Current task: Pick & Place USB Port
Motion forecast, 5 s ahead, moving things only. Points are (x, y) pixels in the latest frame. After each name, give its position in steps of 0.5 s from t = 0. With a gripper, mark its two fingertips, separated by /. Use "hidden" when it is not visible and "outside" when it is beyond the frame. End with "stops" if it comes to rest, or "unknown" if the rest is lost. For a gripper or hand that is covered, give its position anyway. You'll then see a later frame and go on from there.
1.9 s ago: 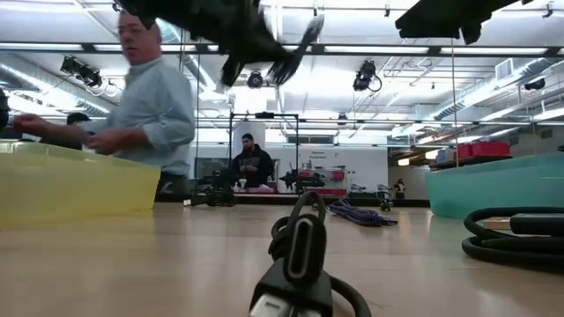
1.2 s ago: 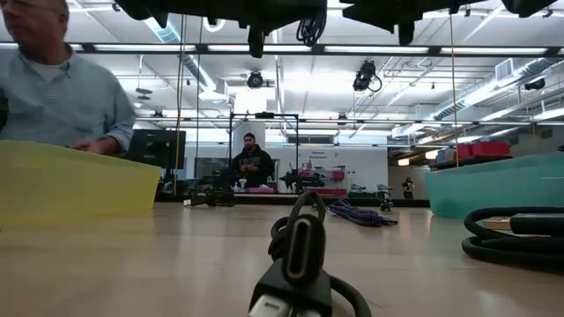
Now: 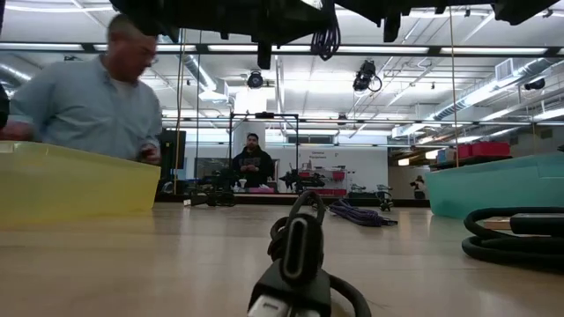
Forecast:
blue braided cable: (326, 25) (329, 23) (333, 21) (336, 19) (423, 66) (509, 129) (522, 151) hidden hidden hidden hidden
robot's left gripper: (331, 17)/(331, 16) (330, 11)/(330, 10) (330, 6)/(330, 5) (330, 9)/(332, 4) (320, 32)/(322, 21) (305, 59)/(308, 50) (305, 60)/(307, 51) (304, 63)/(306, 53) (298, 55)/(301, 42) (272, 8)/outside outside
robot's right gripper: outside outside/(330, 13) outside/(324, 6) (326, 4)/(326, 5) (411, 67)/(411, 68) (506, 132)/(506, 132) (538, 159)/(542, 161) (489, 101)/(494, 116) outside outside outside

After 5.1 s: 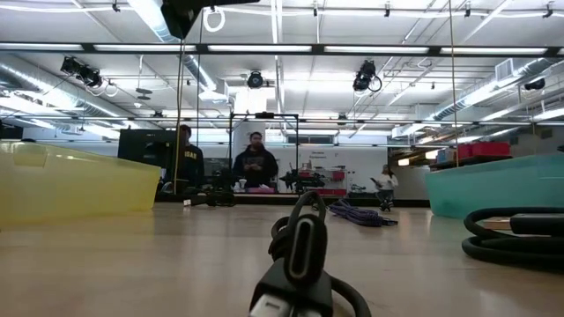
pink braided cable: hidden hidden hidden hidden hidden hidden hidden (526, 66) (530, 117) (528, 128) hidden
robot's right gripper: outside outside outside outside outside outside outside (551, 77)/(552, 77) (548, 134)/(548, 134) (536, 137)/(539, 137) (478, 117)/(490, 126)

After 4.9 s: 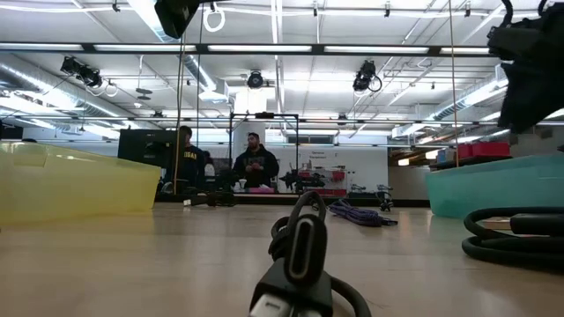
purple braided cable: (360, 214) (360, 214) (360, 214) (360, 214) (360, 214) (357, 213) (354, 213) (365, 156) (446, 101) hidden hidden
robot's left gripper: outside outside outside outside outside outside outside outside (251, 2)/outside (248, 9)/outside (247, 10)/outside
robot's right gripper: (500, 129)/(513, 134) (407, 53)/(413, 72) (372, 110)/(378, 120) (351, 171)/(359, 177) (349, 205)/(358, 209) (341, 215)/(350, 219) (350, 236)/(353, 237) (344, 168)/(344, 168) (439, 96)/(439, 97) (517, 133)/(518, 133) (542, 172)/(544, 171)

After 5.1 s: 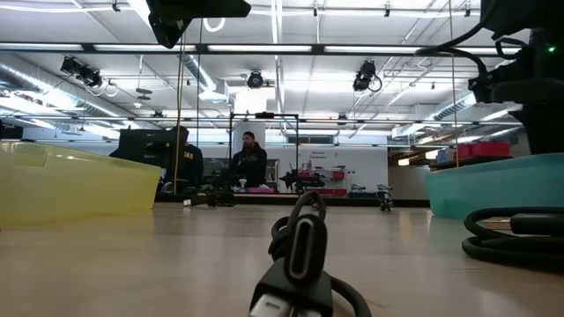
black USB cable: (385, 202) (385, 202) (385, 202) (385, 202) (385, 202) (385, 202) (381, 202) (348, 169) (350, 48) hidden hidden
robot's left gripper: (247, 10)/outside (247, 10)/outside (248, 10)/outside (256, 18)/(257, 2) (263, 27)/(265, 12) (262, 30)/(264, 16) (259, 36)/(261, 23) (260, 38)/(263, 26) outside outside outside
robot's right gripper: (543, 172)/(548, 172) (521, 158)/(533, 159) (421, 103)/(430, 109) (379, 131)/(388, 136) (384, 177)/(392, 179) (381, 196)/(390, 199) (372, 213)/(381, 215) (341, 175)/(342, 176) (338, 43)/(338, 45) outside outside

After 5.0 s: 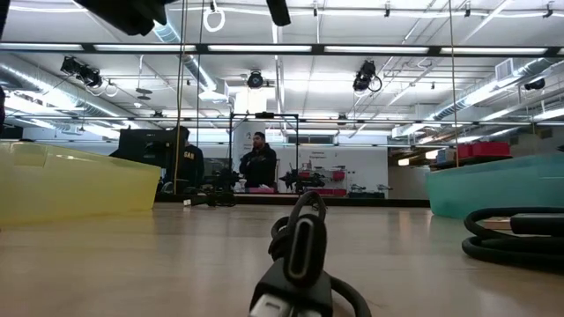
black USB cable: hidden hidden hidden (313, 37) (225, 56) (102, 90) (43, 116) hidden hidden hidden hidden
robot's left gripper: outside outside outside outside (227, 45)/(227, 45) (121, 87)/(121, 87) (55, 110)/(55, 110) (46, 132)/(49, 132) (91, 117)/(100, 116) (178, 30)/(181, 19) (188, 67)/(192, 59)
robot's right gripper: outside outside outside outside outside outside outside outside outside (360, 8)/(361, 21) (321, 104)/(326, 110)

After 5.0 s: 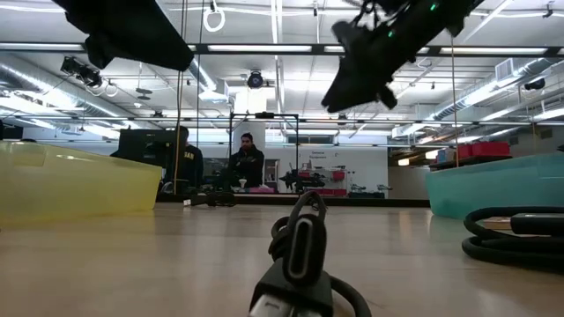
robot's left gripper: (188, 67)/(192, 59) (194, 72)/(198, 66) (200, 79)/(203, 74) (200, 79)/(203, 74) (200, 79)/(203, 74) (200, 79)/(203, 74) (200, 79)/(203, 74) (222, 38)/(227, 29) outside outside outside
robot's right gripper: (321, 104)/(326, 110) (305, 162)/(311, 167) (303, 158)/(312, 166) (308, 174)/(317, 180) (313, 200)/(323, 204) (317, 208)/(322, 210) (305, 187)/(306, 188) (303, 36)/(303, 37) outside outside outside

